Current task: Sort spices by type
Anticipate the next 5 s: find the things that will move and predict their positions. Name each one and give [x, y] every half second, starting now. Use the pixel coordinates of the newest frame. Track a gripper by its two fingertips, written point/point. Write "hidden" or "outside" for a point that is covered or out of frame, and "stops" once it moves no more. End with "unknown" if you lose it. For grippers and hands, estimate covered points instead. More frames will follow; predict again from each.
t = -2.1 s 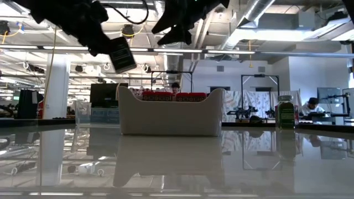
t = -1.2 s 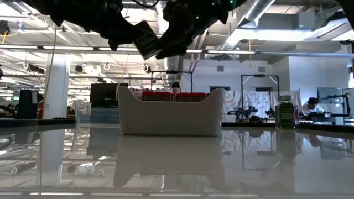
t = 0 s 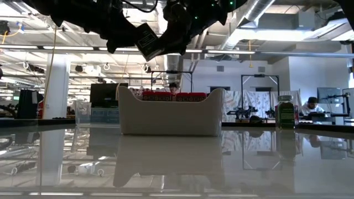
black spice tin: [148, 42] [157, 48] [165, 54] [173, 60] [171, 59] [172, 59] [173, 60] [173, 60] [173, 60] [185, 61] [201, 63]
robot's left gripper: [141, 42]/[142, 34] [140, 41]/[141, 30] [130, 59]/[135, 53] [133, 88]/[143, 83] [130, 98]/[141, 94] [123, 100]/[134, 97] [116, 100]/[128, 98] [110, 101]/[122, 100] [104, 101]/[115, 100] [107, 100]/[119, 99] [132, 70]/[141, 64]
robot's right gripper: [154, 48]/[155, 53] [174, 59]/[176, 63] [177, 61]/[180, 66] [178, 62]/[182, 67] [177, 61]/[180, 66] [178, 62]/[181, 67] [179, 63]/[181, 68] [179, 63]/[182, 68] [179, 63]/[182, 68] [180, 63]/[182, 68] [201, 67]/[204, 72]

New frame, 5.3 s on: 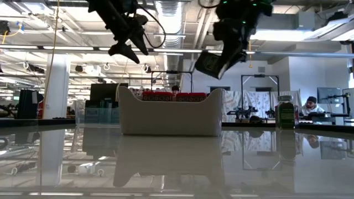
black spice tin: [211, 65] [198, 57] [187, 49] [185, 42] [182, 37] [183, 38] [184, 40] [184, 41] [184, 42] [173, 48] [145, 63]
robot's left gripper: [139, 62]/[146, 55] [159, 44]/[159, 38] [162, 39]/[161, 32] [165, 35]/[163, 28] [173, 33]/[172, 25] [176, 35]/[175, 27] [178, 35]/[178, 28] [178, 33]/[178, 29] [178, 34]/[178, 29] [176, 37]/[176, 32] [145, 47]/[145, 45]
robot's right gripper: [219, 66]/[221, 71] [198, 58]/[200, 65] [192, 53]/[194, 60] [192, 47]/[193, 53] [189, 44]/[189, 48] [190, 45]/[190, 49] [191, 47]/[192, 51] [191, 47]/[192, 51] [191, 47]/[192, 51] [191, 46]/[193, 54] [203, 50]/[208, 60]

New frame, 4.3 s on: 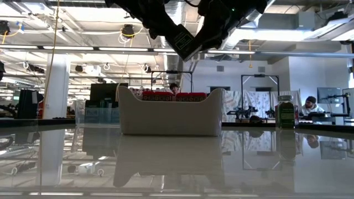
black spice tin: [184, 43] [156, 57] [128, 71] [116, 84] [114, 97] [112, 109] stops
robot's left gripper: [178, 34]/[177, 30] [161, 41]/[161, 37] [124, 60]/[123, 59] [117, 81]/[116, 80] [120, 97]/[118, 97] [118, 105]/[117, 105] [119, 105]/[118, 105] [120, 105]/[119, 105] [121, 105]/[119, 105] [122, 78]/[122, 77] [119, 52]/[120, 51]
robot's right gripper: [191, 46]/[191, 52] [198, 45]/[202, 54] [201, 51]/[206, 60] [197, 48]/[204, 58] [199, 49]/[205, 59] [199, 50]/[206, 60] [199, 50]/[206, 60] [199, 49]/[206, 60] [199, 50]/[206, 60] [202, 54]/[210, 64] [231, 74]/[239, 80]

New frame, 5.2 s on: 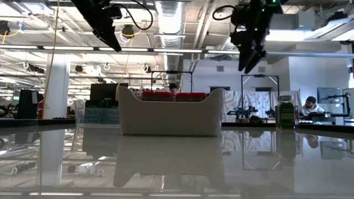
glass spice jar with green label: [285, 113] [285, 113] [285, 113] [287, 113] [287, 113] [284, 109] [276, 94] [289, 56] [320, 17] hidden hidden
robot's left gripper: [119, 51]/[120, 51] [119, 53]/[120, 52] [117, 55]/[118, 53] [116, 55]/[117, 54] [116, 55]/[117, 54] [115, 56]/[117, 54] [116, 55]/[116, 52] [122, 43]/[122, 37] [122, 37]/[120, 28] stops
robot's right gripper: [238, 72]/[245, 75] [266, 78]/[268, 78] [279, 92]/[278, 92] [284, 100]/[282, 98] [290, 103]/[288, 102] [289, 103]/[287, 102] [279, 84]/[279, 83] [295, 44]/[293, 48] outside outside outside

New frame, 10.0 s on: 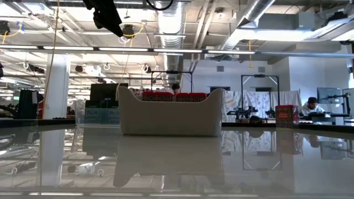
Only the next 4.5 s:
robot's left gripper: [121, 33]/[119, 22] [121, 32]/[120, 22] [121, 32]/[119, 22] [121, 32]/[118, 22] [121, 36]/[117, 29] [115, 37]/[112, 31] [102, 30]/[101, 23] [108, 35]/[108, 26] [113, 43]/[113, 33] [114, 45]/[115, 34]
robot's right gripper: outside outside outside outside [194, 3]/[216, 14] [209, 41]/[229, 42] [242, 68]/[257, 65] [273, 89]/[286, 83] [278, 109]/[291, 103] [280, 112]/[292, 106]

